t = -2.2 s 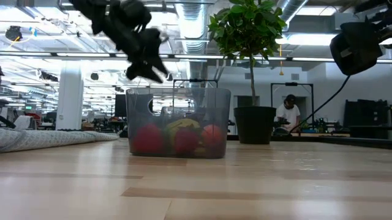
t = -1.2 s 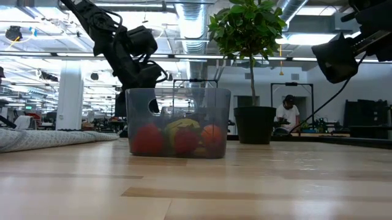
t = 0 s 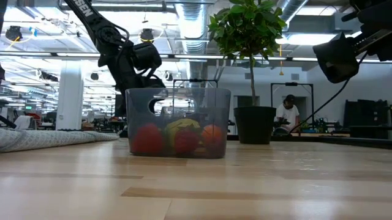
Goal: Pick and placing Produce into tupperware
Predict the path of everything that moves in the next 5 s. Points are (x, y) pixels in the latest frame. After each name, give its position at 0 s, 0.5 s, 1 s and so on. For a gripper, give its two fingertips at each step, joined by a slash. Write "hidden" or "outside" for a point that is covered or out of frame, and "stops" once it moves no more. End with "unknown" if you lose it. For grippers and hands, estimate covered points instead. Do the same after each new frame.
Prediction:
robot's left gripper: (149, 131)/(154, 129) (151, 130)/(156, 128) (150, 130)/(155, 129) (152, 136)/(157, 134) (155, 135)/(155, 135) (164, 120)/(164, 120) (183, 79)/(183, 79) (182, 74)/(182, 74) (181, 87)/(184, 83) outside outside
robot's right gripper: (361, 21)/(315, 52) (361, 21)/(315, 53) (361, 21)/(315, 53) (361, 21)/(315, 53) (359, 22)/(314, 53) (359, 22)/(314, 53) (373, 15)/(322, 51) (375, 11)/(322, 47) (348, 15)/(310, 51) outside/(289, 14) outside/(308, 2)

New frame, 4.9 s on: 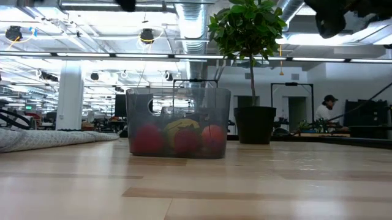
robot's left gripper: outside outside (94, 12)/outside (92, 24)/(77, 12) (97, 37)/(88, 28) (105, 49)/(99, 43) (104, 60)/(95, 54) (104, 66)/(96, 60) stops
robot's right gripper: outside outside/(319, 18) (348, 6)/(322, 27) (336, 20)/(316, 36) (320, 39)/(306, 52) (309, 50)/(298, 61) (306, 58)/(296, 69) stops

